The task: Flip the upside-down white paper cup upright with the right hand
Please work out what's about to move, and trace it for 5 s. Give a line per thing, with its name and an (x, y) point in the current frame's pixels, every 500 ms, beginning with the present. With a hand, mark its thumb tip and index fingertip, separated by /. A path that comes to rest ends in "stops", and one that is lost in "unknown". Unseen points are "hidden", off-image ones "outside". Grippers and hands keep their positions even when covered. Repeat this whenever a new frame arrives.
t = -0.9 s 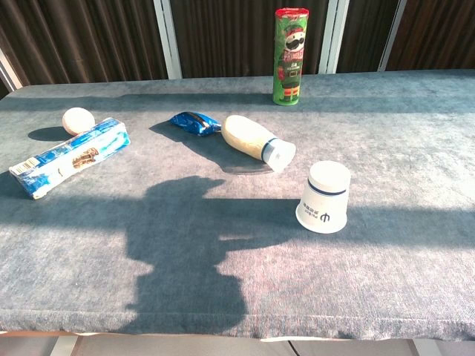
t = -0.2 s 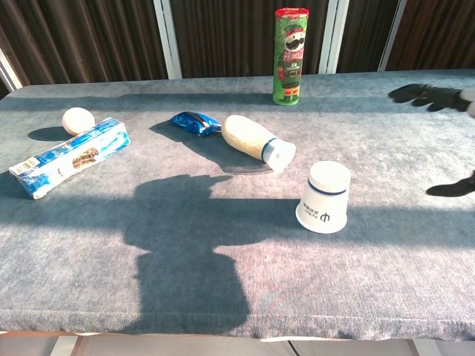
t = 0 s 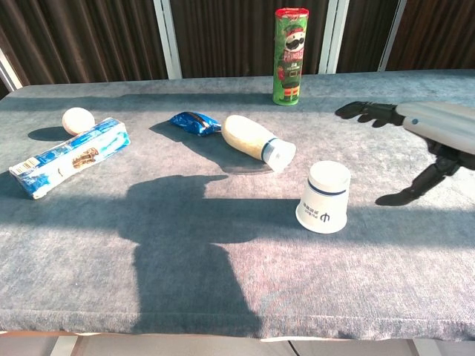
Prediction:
white paper cup: (324, 197) (324, 197) (325, 197) (328, 182) (335, 189) (344, 208) (368, 203) (366, 200) (366, 199) (371, 200) (347, 175)
black and silver robot hand: (376, 202)/(336, 113) (335, 210)/(302, 146) (329, 213)/(309, 167) (331, 196)/(318, 154) (344, 198)/(332, 158) (353, 225)/(331, 187) (375, 217)/(338, 152) (369, 221)/(329, 163) (357, 228)/(321, 183) (357, 227)/(344, 197) (329, 201)/(329, 170)

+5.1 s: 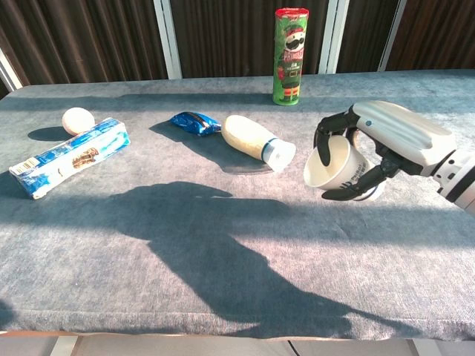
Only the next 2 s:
white paper cup: (342, 170) (324, 185) (325, 196) stops
black and silver robot hand: (323, 196)/(327, 165) (307, 210)/(301, 166) (315, 214)/(302, 163) (332, 188)/(314, 110) (411, 152)/(393, 45)

